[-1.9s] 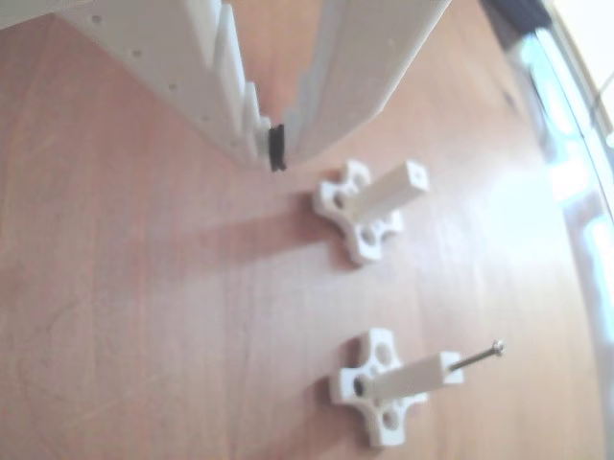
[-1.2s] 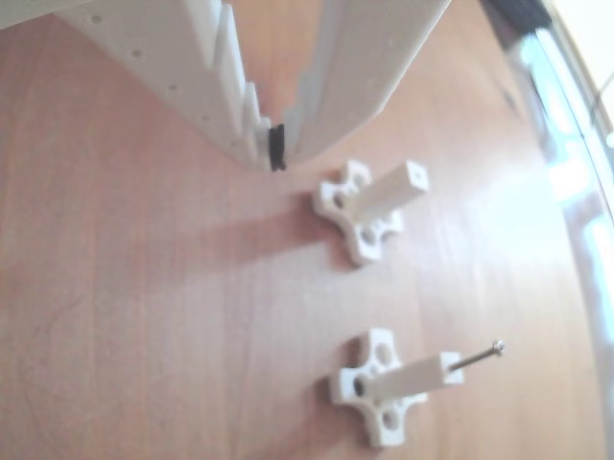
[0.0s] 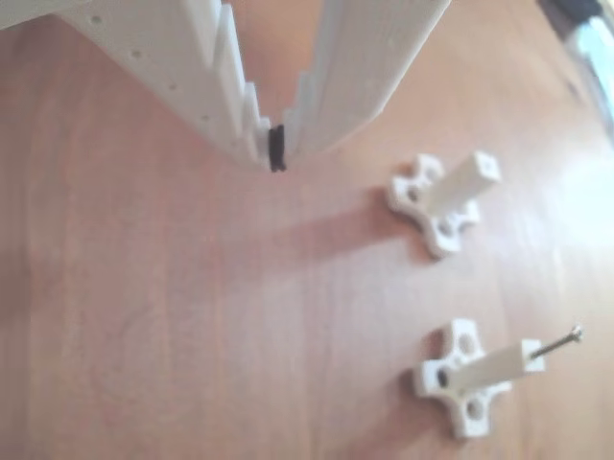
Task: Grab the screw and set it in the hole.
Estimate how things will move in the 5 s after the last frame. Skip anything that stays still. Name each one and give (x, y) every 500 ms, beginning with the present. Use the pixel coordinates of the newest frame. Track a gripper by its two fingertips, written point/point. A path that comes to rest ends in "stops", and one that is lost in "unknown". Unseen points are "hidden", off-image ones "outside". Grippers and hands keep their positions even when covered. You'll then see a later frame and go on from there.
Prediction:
silver screw: (557, 344) (500, 351) (441, 345) (379, 320) (317, 255) (318, 225) (314, 214) (306, 206) (300, 198) (299, 188) (299, 177)
white gripper: (272, 166)/(284, 165) (272, 166)/(284, 165) (272, 168)/(284, 167) (272, 170)/(284, 169) (273, 169)/(285, 168) (275, 168)/(343, 170) (275, 168)/(357, 171) stops

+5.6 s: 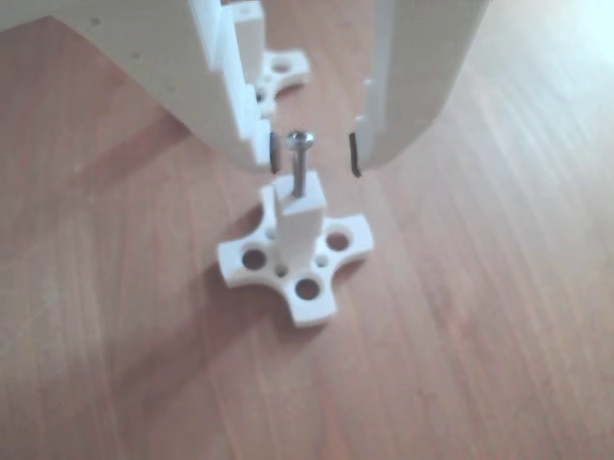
silver screw: (299, 163) (290, 160) (289, 156) (290, 158) (292, 160) (293, 160) (287, 159) stops
white gripper: (275, 167)/(356, 170) (275, 167)/(356, 170) (275, 167)/(340, 170) (275, 167)/(333, 169) (275, 167)/(327, 169) (275, 167)/(312, 168) (275, 167)/(297, 167) stops

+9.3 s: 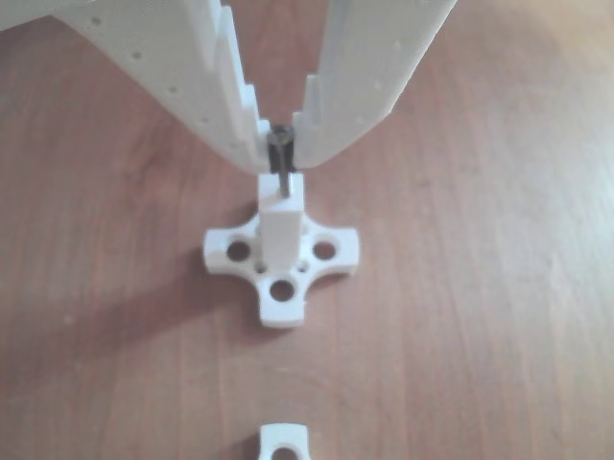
silver screw: (283, 160) (283, 159) (286, 157) (309, 150) (315, 133) (319, 131) (337, 142) (385, 143) (469, 125) (480, 122) (438, 116)
white gripper: (274, 168)/(293, 167) (274, 168)/(293, 167) (274, 167)/(305, 167) (275, 166)/(326, 167) (275, 166)/(344, 168) (275, 167)/(332, 168) (273, 166)/(305, 166) (272, 166)/(284, 165) stops

